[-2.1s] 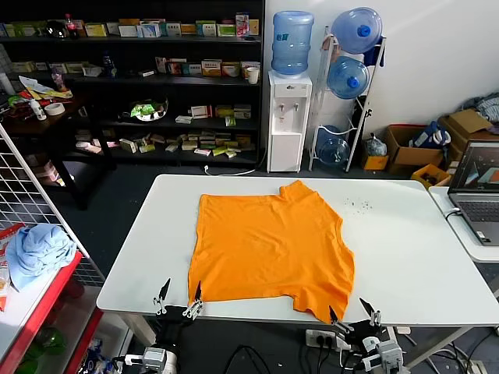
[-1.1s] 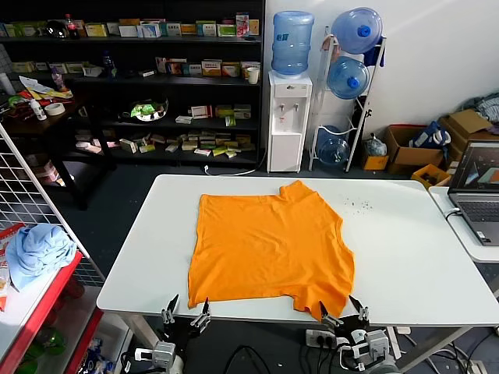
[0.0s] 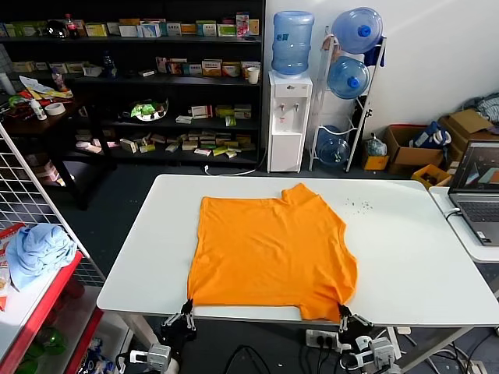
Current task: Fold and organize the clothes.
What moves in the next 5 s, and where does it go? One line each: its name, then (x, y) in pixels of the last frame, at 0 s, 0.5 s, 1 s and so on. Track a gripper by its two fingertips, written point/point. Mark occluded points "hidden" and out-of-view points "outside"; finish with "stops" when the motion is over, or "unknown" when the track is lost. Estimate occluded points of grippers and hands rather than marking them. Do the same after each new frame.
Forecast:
orange T-shirt: (275, 252) (278, 247) (276, 241) (273, 235) (272, 234) (272, 234) (273, 234) (273, 234) (278, 237) (280, 239) (280, 241)
robot's left gripper: (189, 298)/(191, 298) (191, 283)/(193, 283) (195, 266)/(197, 266) (199, 260)/(201, 260) (193, 248)/(207, 251) (182, 253)/(210, 256) (183, 264)/(211, 265) (187, 268)/(207, 269) (197, 271)/(200, 272) (197, 269)/(203, 270) (194, 274)/(205, 275)
robot's right gripper: (343, 304)/(341, 304) (345, 288)/(343, 288) (342, 258)/(339, 259) (335, 242)/(332, 242) (341, 243)/(324, 247) (355, 252)/(328, 259) (361, 257)/(334, 263) (359, 262)/(341, 265) (353, 268)/(350, 269) (351, 274)/(349, 275) (351, 276)/(349, 277)

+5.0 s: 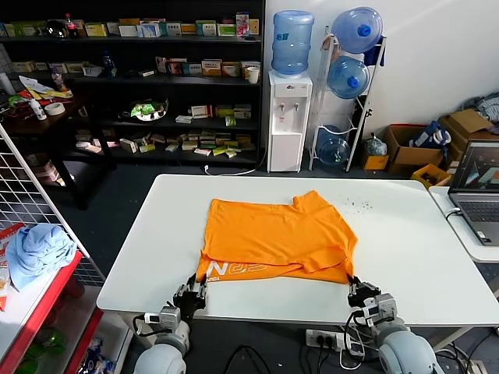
orange T-shirt: (280, 241) (279, 248) (279, 251) (279, 253) (279, 254) (279, 255) (279, 255) (279, 255) (278, 253) (277, 253) (274, 256)
robot's left gripper: (194, 274)/(205, 275) (196, 279)/(198, 279) (193, 286)/(202, 288) (184, 267)/(210, 271) (192, 236)/(220, 241) (200, 215)/(225, 218) (200, 207)/(223, 209) (204, 211)/(226, 213) (209, 215)/(219, 216) (212, 219)/(213, 219) (204, 222)/(206, 222)
robot's right gripper: (351, 276)/(349, 277) (355, 284)/(353, 284) (364, 297)/(351, 301) (373, 265)/(343, 273) (369, 230)/(342, 235) (364, 214)/(339, 218) (354, 214)/(331, 217) (344, 218)/(327, 220) (336, 222)/(332, 222) (336, 220)/(334, 221) (341, 223)/(339, 224)

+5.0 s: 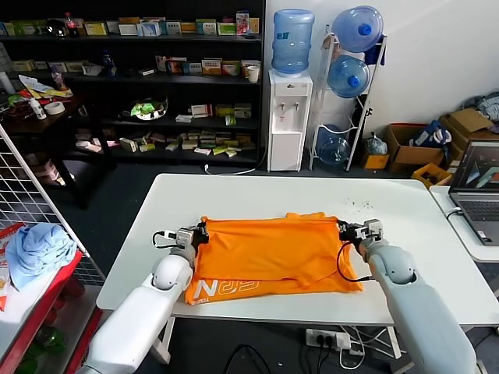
orange T-shirt: (274, 256) (271, 266) (272, 269) (273, 272) (272, 273) (271, 272) (261, 270) (218, 261) (227, 261) (242, 262) (247, 265)
robot's left gripper: (204, 222)/(206, 222) (197, 233)/(198, 233) (198, 258)/(201, 258) (183, 264)/(202, 267) (181, 272)/(208, 270) (190, 274)/(202, 272) (191, 267)/(193, 267) (146, 242)/(149, 242) (173, 232)/(176, 232) (243, 240)/(245, 240) (268, 244)/(282, 245)
robot's right gripper: (341, 223)/(339, 224) (347, 248)/(345, 248) (347, 271)/(344, 271) (352, 272)/(337, 278) (358, 275)/(331, 285) (357, 276)/(330, 286) (357, 275)/(329, 285) (358, 269)/(329, 279) (363, 264)/(334, 272) (374, 262)/(344, 268) (375, 259)/(345, 265)

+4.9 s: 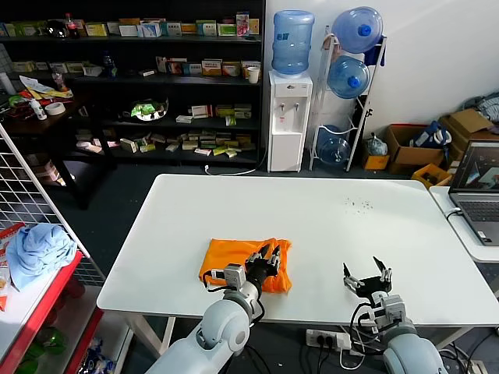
orange T-shirt: (247, 265) (247, 265) (247, 265) (247, 265) (247, 265) (247, 265) (237, 264) (179, 255) (111, 238) (75, 231) (116, 238)
robot's left gripper: (269, 247)/(279, 248) (225, 238)/(250, 237) (187, 259)/(213, 258) (193, 260)/(216, 260) (203, 256)/(224, 257) (213, 258)/(220, 259) (207, 257)/(209, 257) (155, 250)/(157, 250) (85, 227)/(87, 228) (58, 211)/(60, 212) (103, 225)/(106, 227)
robot's right gripper: (376, 259)/(346, 266) (373, 259)/(343, 265) (373, 261)/(344, 268) (375, 263)/(345, 270) (374, 262)/(344, 269) (373, 261)/(343, 268) (370, 257)/(340, 264) (364, 254)/(335, 261) (364, 250)/(334, 257) (361, 253)/(331, 260) (364, 258)/(334, 266)

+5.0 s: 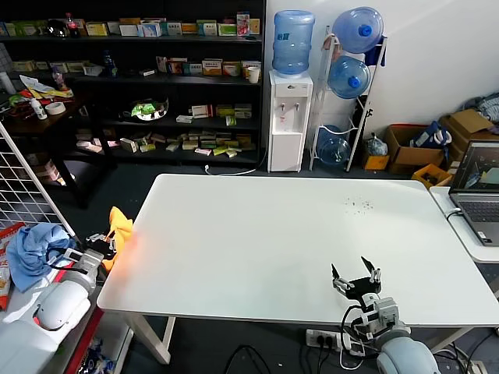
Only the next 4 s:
orange T-shirt: (116, 238) (144, 240) (196, 242) (238, 244) (254, 246) stops
robot's left gripper: (103, 225)/(106, 227) (164, 231)/(166, 232) (219, 238)/(221, 238) (272, 242)/(275, 243) (285, 239)/(299, 240) (285, 224)/(314, 226) (210, 225)/(241, 231) (154, 238)/(186, 246) (145, 240)/(178, 247)
robot's right gripper: (364, 258)/(334, 266) (366, 261)/(336, 269) (370, 262)/(339, 269) (377, 260)/(346, 266) (379, 258)/(348, 264) (378, 253)/(347, 258) (380, 246)/(349, 251) stops

